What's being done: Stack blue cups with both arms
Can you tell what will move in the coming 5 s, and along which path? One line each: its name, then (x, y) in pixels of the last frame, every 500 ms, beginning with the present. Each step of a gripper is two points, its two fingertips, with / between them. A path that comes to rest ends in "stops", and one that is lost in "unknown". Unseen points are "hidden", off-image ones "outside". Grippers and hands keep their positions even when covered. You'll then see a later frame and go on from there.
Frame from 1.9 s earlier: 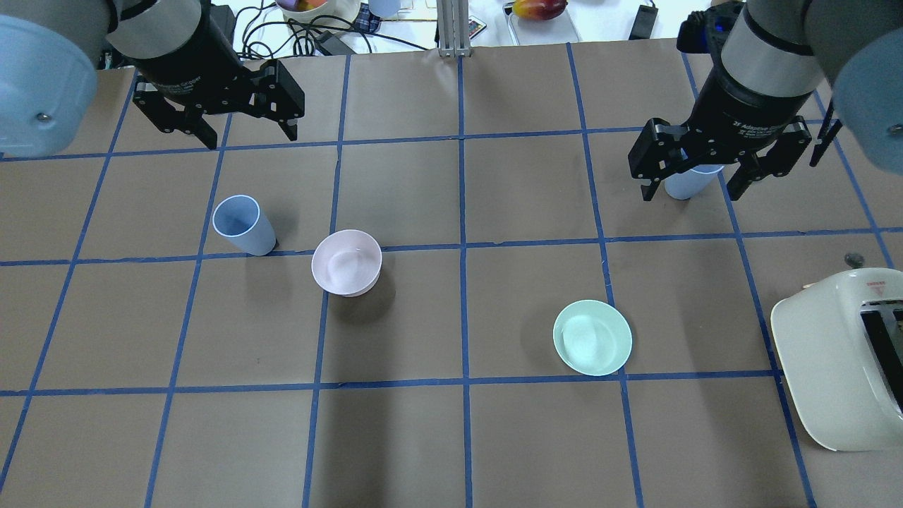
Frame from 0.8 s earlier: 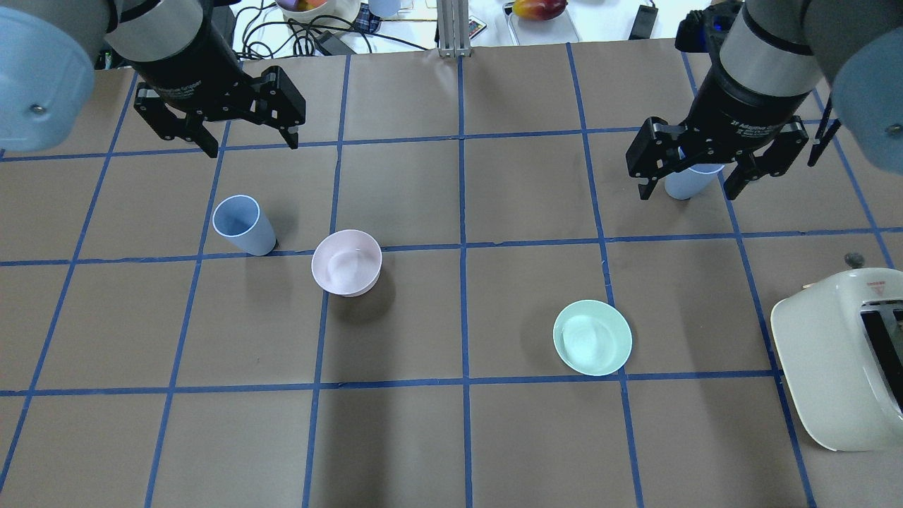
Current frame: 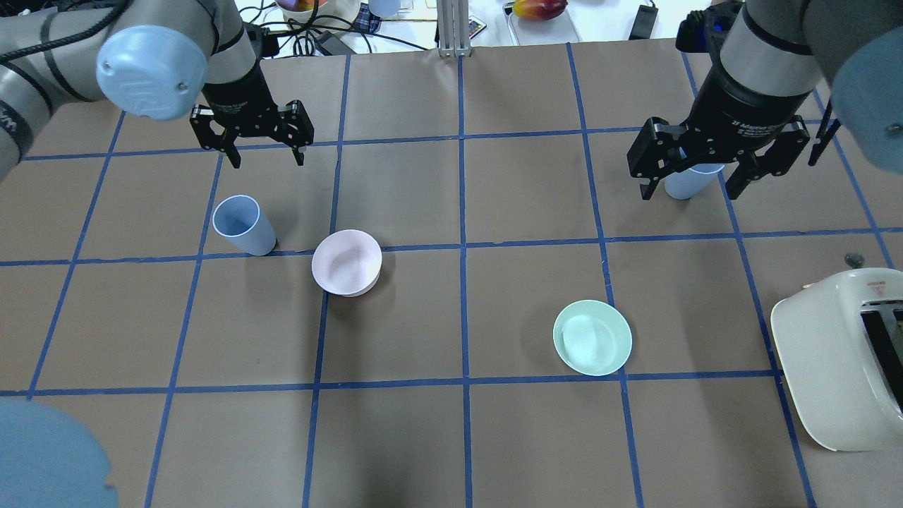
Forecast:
blue cup: (244, 226) (244, 226) (242, 226) (256, 232) (322, 255) (388, 279) (423, 296) (468, 324) stops
blue cup: (694, 168) (694, 168) (694, 168) (694, 168) (694, 168) (694, 168) (694, 168) (694, 166) (688, 158) (672, 142) (637, 144)
robot's left gripper: (241, 174)/(296, 173) (240, 208)/(288, 209) (249, 224)/(275, 224) (254, 214)/(257, 214) (289, 213)/(292, 213) (407, 265)/(410, 265) (472, 301)/(475, 300) (488, 321)/(490, 321) (472, 320)/(501, 310) (431, 273)/(482, 256) (304, 200)/(372, 188)
robot's right gripper: (647, 192)/(725, 192) (654, 174)/(732, 173) (691, 131)/(758, 125) (695, 109)/(752, 101) (691, 118)/(740, 107) (701, 136)/(746, 126) (695, 156)/(738, 148) (705, 162)/(719, 159) (714, 151)/(717, 150) (709, 133)/(712, 133) (657, 139)/(660, 139)

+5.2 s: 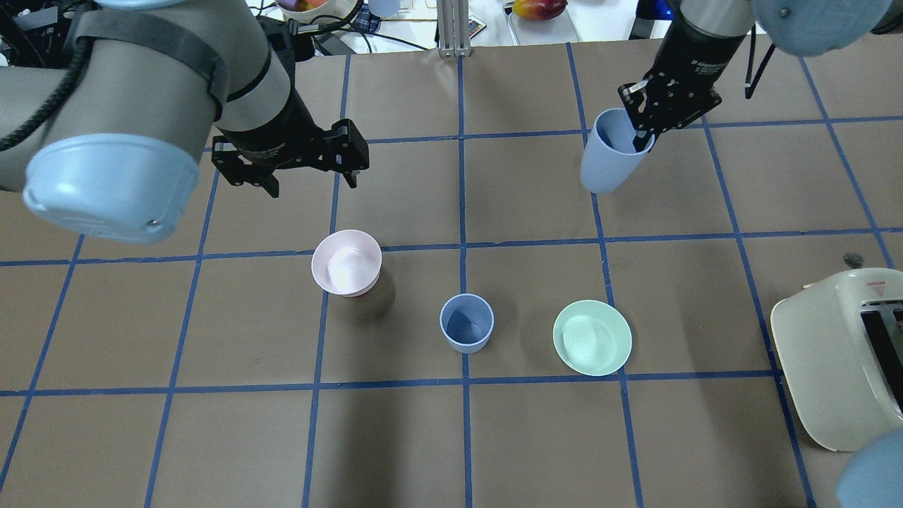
blue cup: (615, 151) (550, 219) (494, 258) (480, 273) (467, 288) (467, 302) (465, 314) stops
robot's left gripper: (269, 188)/(340, 180) (215, 196)/(291, 192) (214, 184)/(291, 177) (217, 171)/(292, 163) stops
robot's right gripper: (629, 155)/(632, 155) (576, 220)/(579, 220) (524, 255)/(527, 255) (495, 274)/(498, 274) (494, 291)/(498, 291) (494, 293)/(499, 293) (476, 284)/(519, 284) (498, 216)/(565, 212) (588, 156)/(660, 155) (635, 139)/(711, 141) (639, 136)/(716, 139)

